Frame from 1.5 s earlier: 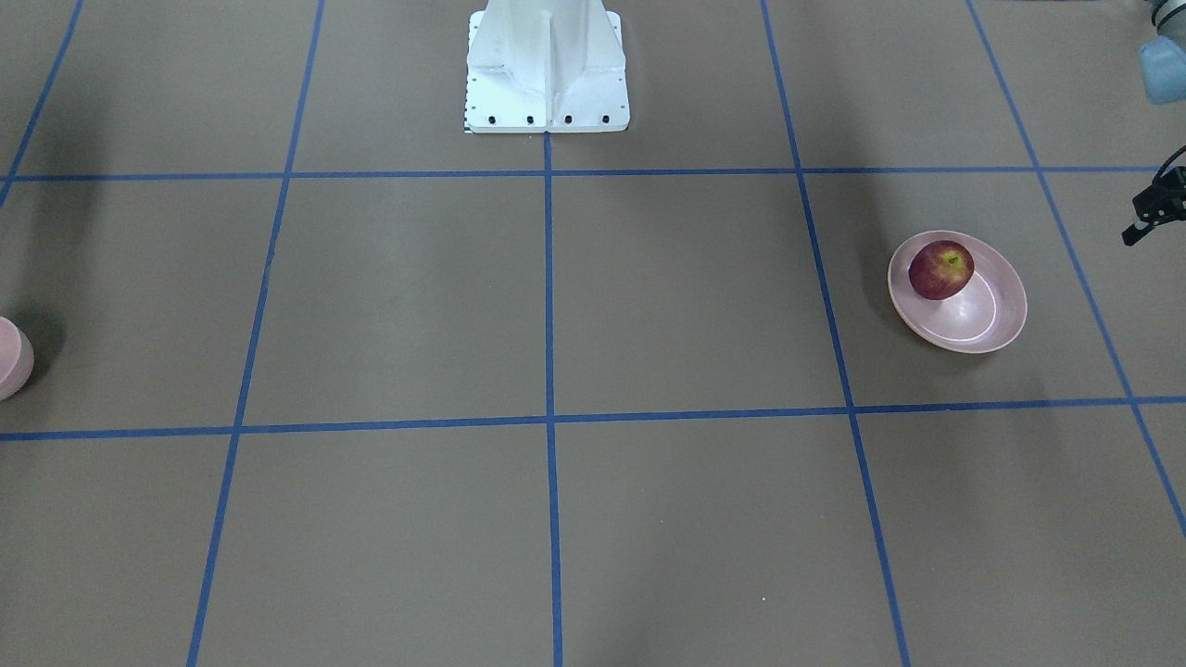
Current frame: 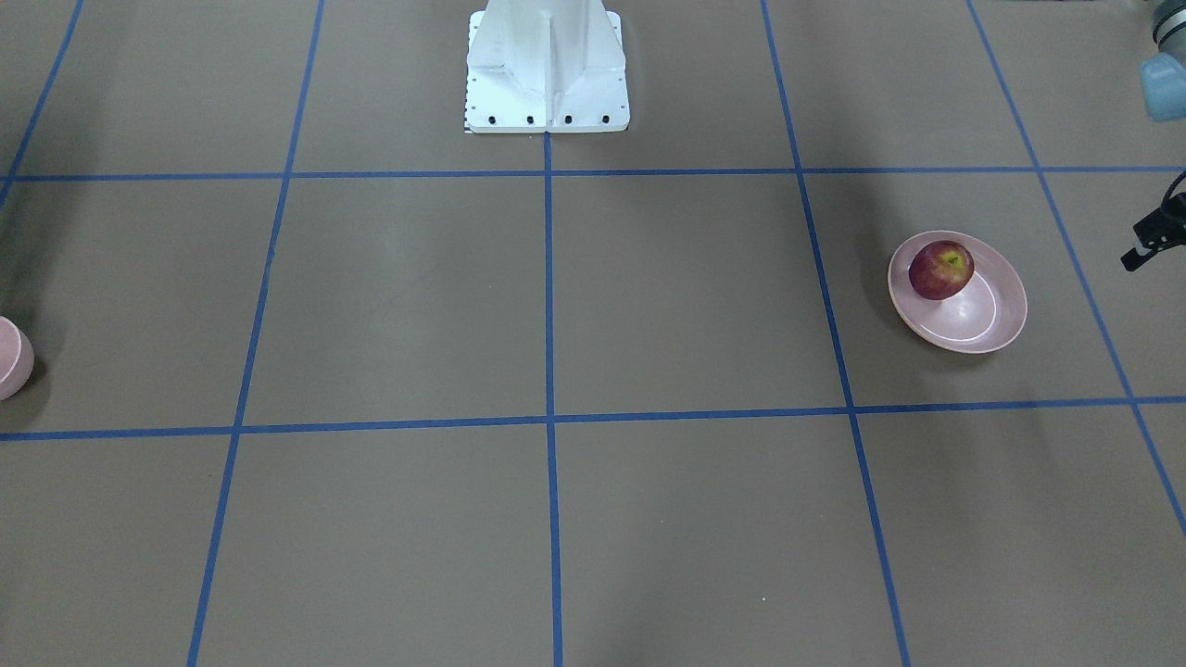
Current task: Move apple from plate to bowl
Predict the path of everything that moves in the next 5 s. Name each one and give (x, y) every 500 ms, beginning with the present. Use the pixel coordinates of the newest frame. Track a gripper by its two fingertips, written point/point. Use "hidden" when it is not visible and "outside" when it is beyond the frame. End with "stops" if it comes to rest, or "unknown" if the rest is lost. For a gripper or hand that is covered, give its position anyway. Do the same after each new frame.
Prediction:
small pink bowl: (0, 358) (0, 358) (0, 358) (7, 356) (17, 355) (67, 352) (271, 343) (476, 334) (510, 333) (535, 333) (552, 338)
robot's left gripper: outside/(1128, 268) outside/(1129, 271) outside/(1130, 271) outside/(1130, 272) outside/(1129, 272) outside/(1129, 271) outside/(1127, 273) (1182, 286)/(1120, 278) (1075, 299)/(1016, 293) (1000, 294)/(941, 291) (1001, 281)/(943, 279)
robot's right gripper: outside outside outside outside outside outside (238, 373)/(235, 374) (445, 351)/(442, 352) (493, 357)/(490, 358) (507, 351)/(504, 351) (521, 357)/(512, 359)

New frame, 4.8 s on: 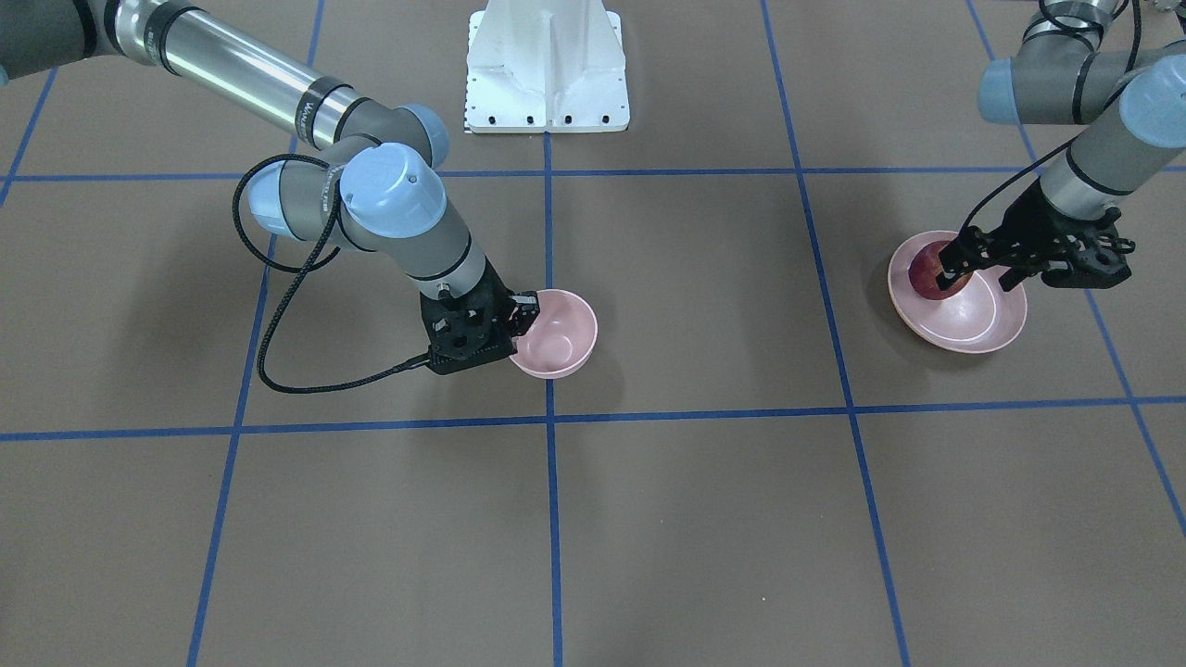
red apple: (941, 269) (941, 269) (931, 272) (928, 272) (928, 272) (928, 272) (928, 272) (868, 270) (792, 268) (717, 265) (608, 292)
robot's left gripper: (1000, 287)/(942, 285) (991, 275)/(934, 275) (970, 266)/(915, 267) (973, 257)/(918, 259) (960, 257)/(906, 259) (959, 260)/(904, 262) (959, 271)/(903, 274) (948, 274)/(900, 278) (904, 267)/(854, 271) (745, 259)/(690, 268) (620, 282)/(564, 291)
robot's right gripper: (514, 350)/(511, 351) (537, 358)/(504, 366) (549, 345)/(484, 363) (543, 340)/(479, 358) (516, 329)/(451, 348) (510, 327)/(445, 345) (442, 316)/(375, 333) (297, 307)/(225, 318) (151, 305)/(70, 313) (21, 296)/outside outside

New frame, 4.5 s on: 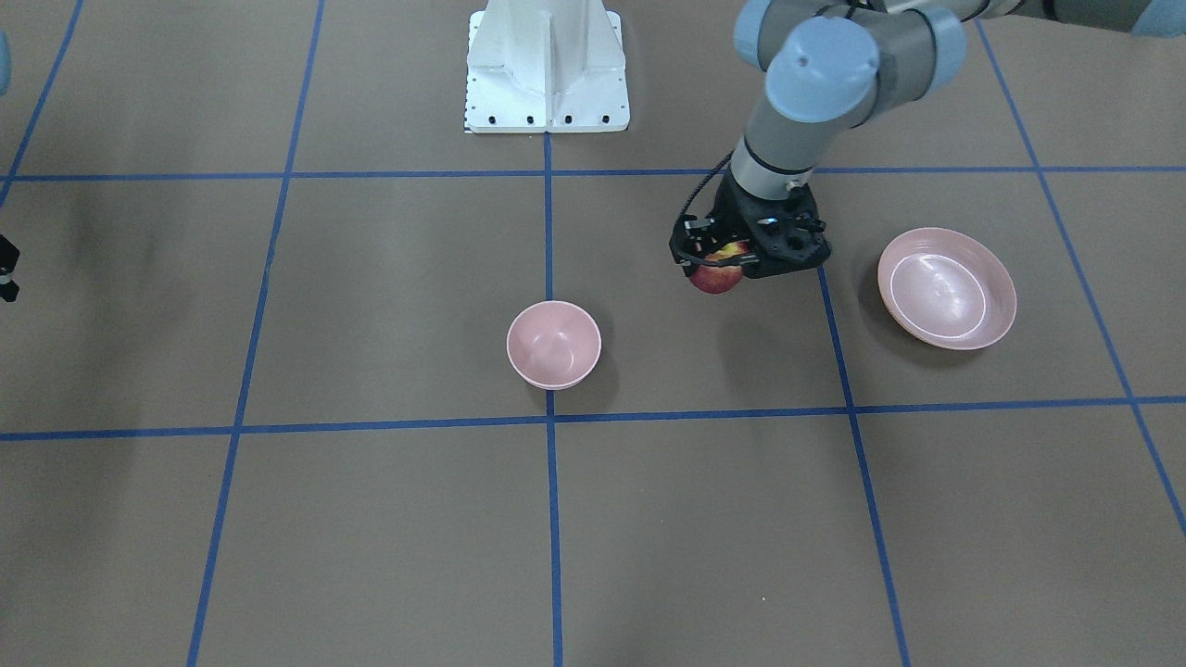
red apple: (715, 265) (606, 293) (557, 315) (550, 331) (550, 336) (550, 341) stops
robot's left gripper: (741, 259)/(687, 268) (619, 282)/(562, 292) (591, 304)/(535, 312) (584, 324)/(529, 331) (585, 333)/(530, 340) (584, 337)/(527, 343) (582, 330)/(518, 338) (613, 306)/(548, 310) (832, 254)/(766, 245) (1054, 237)/(987, 219) (1139, 241)/(1070, 227)
robot's right gripper: (19, 295)/outside outside outside outside outside outside outside outside outside outside outside

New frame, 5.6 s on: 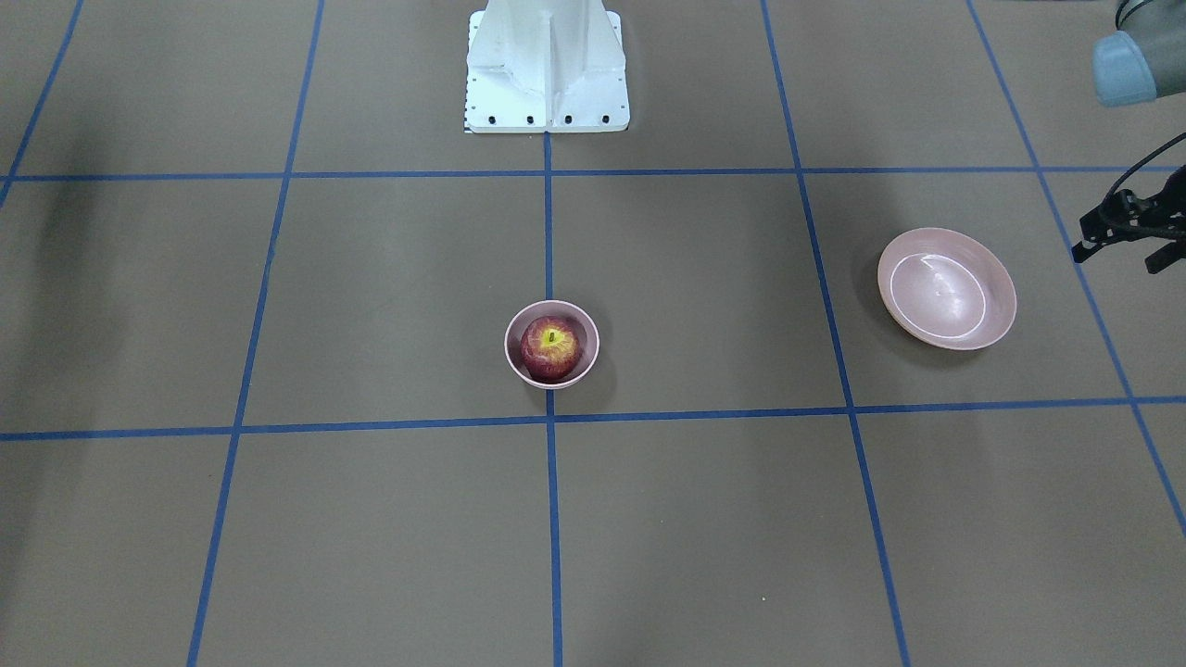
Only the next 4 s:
robot's left gripper: (1146, 269)/(1078, 258) (1150, 276)/(1081, 264) (1153, 283)/(1084, 270) (1153, 286)/(1084, 273) (1184, 287)/(1114, 275) outside/(1146, 274) outside/(1146, 269) outside/(1154, 263) outside/(1163, 244)

